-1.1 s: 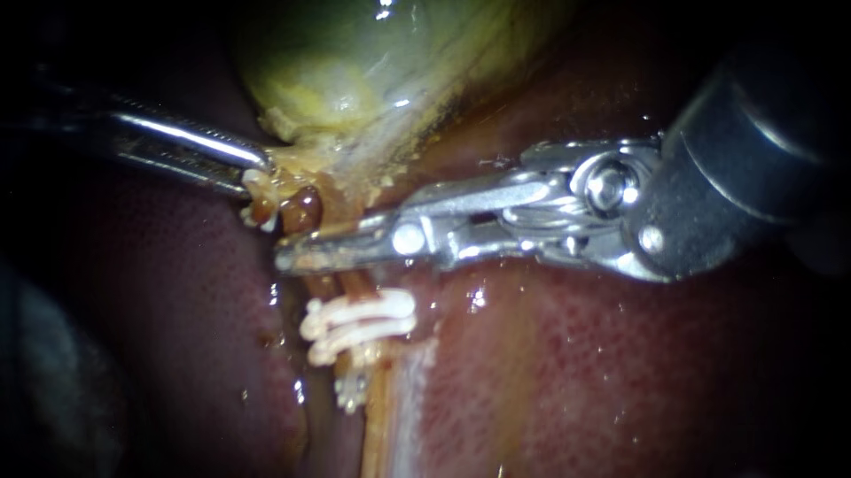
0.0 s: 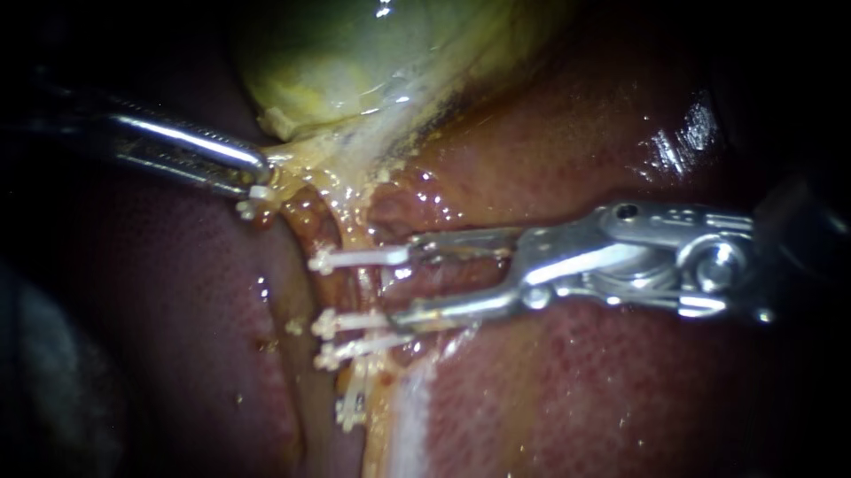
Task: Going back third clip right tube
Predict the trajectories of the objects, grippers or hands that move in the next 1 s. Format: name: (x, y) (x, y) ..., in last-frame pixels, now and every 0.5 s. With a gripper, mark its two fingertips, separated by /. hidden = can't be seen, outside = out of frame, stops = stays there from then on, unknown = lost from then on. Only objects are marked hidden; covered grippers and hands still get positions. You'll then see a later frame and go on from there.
left gripper: (274, 171)/(262, 195) (275, 173)/(263, 198) (291, 177)/(279, 203)
right gripper: (408, 247)/(391, 321) (479, 230)/(473, 315) (540, 227)/(540, 317)

